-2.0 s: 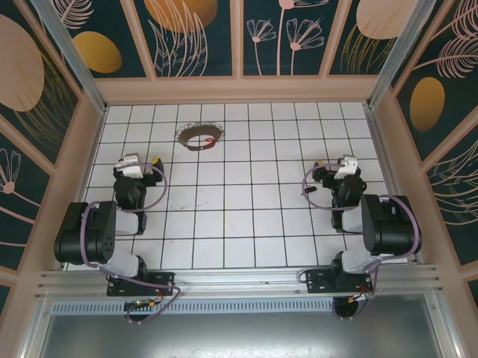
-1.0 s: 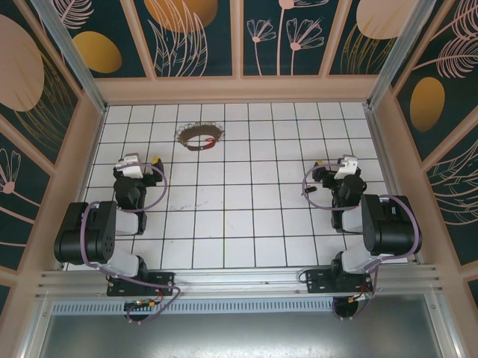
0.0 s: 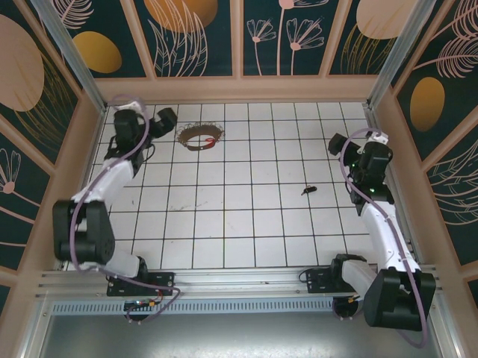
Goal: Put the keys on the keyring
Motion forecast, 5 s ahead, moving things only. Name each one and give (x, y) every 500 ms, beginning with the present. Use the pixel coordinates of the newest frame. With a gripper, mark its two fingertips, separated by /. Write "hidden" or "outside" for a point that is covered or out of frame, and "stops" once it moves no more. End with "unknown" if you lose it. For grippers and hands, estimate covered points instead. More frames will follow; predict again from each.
metal keyring holder with red tag: (199, 136) (199, 136) (207, 147) (214, 158) (222, 172) (229, 198) (229, 202) (228, 209) (231, 209) (229, 209) (224, 210)
robot's left gripper: (151, 123)/(170, 113) (167, 128)/(188, 121) (172, 140)/(188, 136) (180, 151)/(190, 149) (203, 184)/(214, 186) (201, 202)/(213, 206) (201, 202)/(215, 200) (211, 190)/(224, 188) (230, 181)/(241, 178) (204, 197)/(215, 193) (211, 195)/(222, 191)
robot's right gripper: (339, 137)/(362, 149) (324, 146)/(347, 157) (319, 142)/(342, 153) (312, 142)/(334, 151) (303, 143)/(324, 151) (259, 183)/(273, 184) (237, 203)/(250, 201) (227, 228)/(240, 225) (247, 186)/(261, 184) (250, 209)/(261, 209) (226, 239)/(235, 236)

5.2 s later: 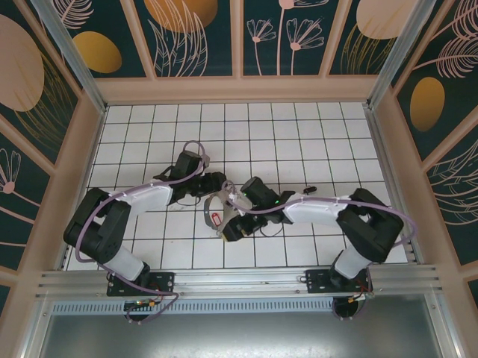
metal keyring holder with red tag: (223, 210) (219, 212) (213, 215) (210, 217) (210, 216) (210, 216) (210, 215) (210, 214) (214, 213) (225, 211) (232, 208)
robot's left gripper: (214, 187)/(226, 183) (202, 191)/(213, 187) (207, 203)/(217, 198) (212, 189)/(221, 186) (193, 189)/(202, 185) (189, 193)/(200, 190) (187, 198)/(197, 194) (184, 204)/(194, 200) (181, 196)/(196, 192) (197, 183)/(205, 194) (227, 203)/(227, 212)
robot's right gripper: (224, 237)/(233, 233) (241, 202)/(250, 199) (226, 223)/(234, 219) (231, 222)/(238, 217) (226, 226)/(232, 222) (224, 225)/(228, 223) (226, 224)/(231, 220) (214, 240)/(220, 229) (223, 227)/(224, 226) (234, 213)/(234, 213) (239, 208)/(239, 207)

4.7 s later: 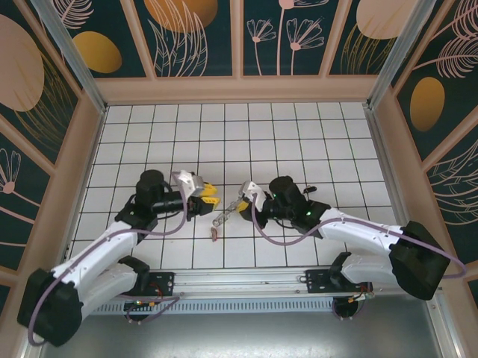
metal keyring holder with red tag: (231, 210) (233, 207) (234, 206) (236, 205) (237, 205) (240, 204) (243, 203) (247, 203) (250, 206) (250, 207) (248, 202)
robot's left gripper: (217, 192)/(219, 200) (229, 206)/(229, 214) (231, 205)/(231, 208) (233, 203)/(234, 211) (233, 206)/(234, 216) (234, 205)/(235, 208) (235, 205)/(235, 206) (234, 199)/(234, 200) (236, 201)/(236, 202) (236, 199)/(235, 208) (236, 189)/(235, 213)
robot's right gripper: (238, 209)/(238, 209) (240, 207)/(240, 207) (239, 207)/(240, 206) (241, 207)/(241, 207) (241, 205)/(241, 205) (241, 204)/(241, 204) (241, 205)/(242, 203) (255, 209)/(261, 189) (266, 211)/(271, 192) (267, 209)/(267, 207) (266, 205)/(266, 203)

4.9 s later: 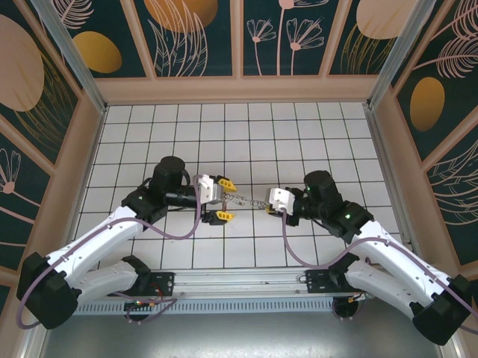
metal keyring holder with red tag: (248, 201) (248, 202) (249, 204) (251, 206) (254, 202) (255, 203) (255, 207) (256, 213) (257, 218) stops
robot's left gripper: (236, 192)/(235, 215) (239, 189)/(239, 206) (241, 197)/(241, 203) (240, 200)/(240, 206) (239, 192)/(240, 199) (241, 196)/(241, 202) (241, 200)/(241, 207) (241, 206)/(240, 212) stops
robot's right gripper: (266, 206)/(266, 204) (264, 204)/(265, 203) (265, 208)/(265, 206) (267, 210)/(269, 198) (275, 210)/(281, 192) (276, 209)/(281, 192) (280, 207)/(281, 195) (284, 211)/(283, 206) (281, 221)/(279, 215) (277, 219)/(276, 215) (276, 223)/(275, 218)

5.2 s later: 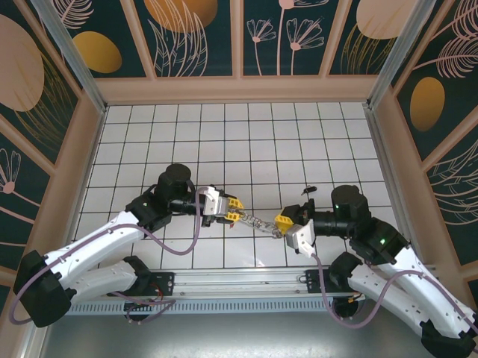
metal keyring holder with red tag: (257, 222) (256, 222) (255, 208) (254, 193) (255, 190) (254, 189) (253, 187) (252, 181) (251, 178) (253, 181) (254, 183)
robot's left gripper: (243, 208)/(242, 215) (241, 208)/(241, 214) (240, 199)/(240, 206) (239, 186)/(241, 192) (239, 184)/(240, 190) (238, 184)/(240, 189) (237, 184)/(239, 190) (233, 176)/(236, 181) (235, 176)/(238, 182) (238, 180)/(239, 187) (238, 182)/(240, 189)
robot's right gripper: (275, 224)/(274, 219) (275, 225)/(274, 221) (279, 221)/(279, 210) (274, 207)/(279, 194) (274, 194)/(282, 182) (267, 194)/(275, 182) (277, 189)/(286, 180) (275, 204)/(283, 191) (272, 196)/(279, 184) stops

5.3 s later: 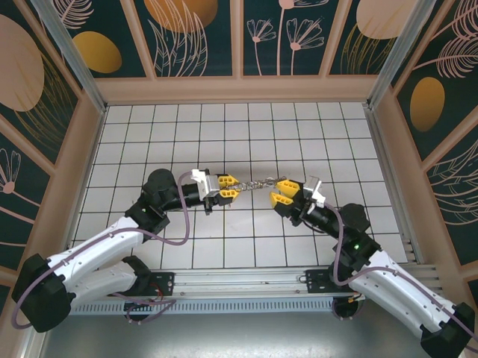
metal keyring holder with red tag: (255, 185) (255, 186) (255, 186) (255, 187) (252, 190) (258, 191) (261, 196) (258, 203) (254, 208) (251, 207) (248, 207)
robot's left gripper: (239, 184)/(241, 190) (240, 185)/(241, 191) (240, 185)/(241, 191) (242, 186)/(243, 193) (241, 187)/(242, 193) (234, 185)/(238, 208) (244, 181)/(246, 194) (249, 189)/(250, 197) (253, 192)/(252, 200) (253, 198)/(253, 198) (248, 196)/(248, 197)
robot's right gripper: (270, 193)/(275, 184) (271, 191)/(274, 185) (273, 187)/(274, 185) (272, 187)/(274, 184) (273, 185)/(273, 185) (269, 186)/(269, 186) (263, 192)/(263, 191) (259, 195)/(259, 195) (257, 197)/(257, 196) (255, 200)/(255, 200) (256, 202)/(258, 193)

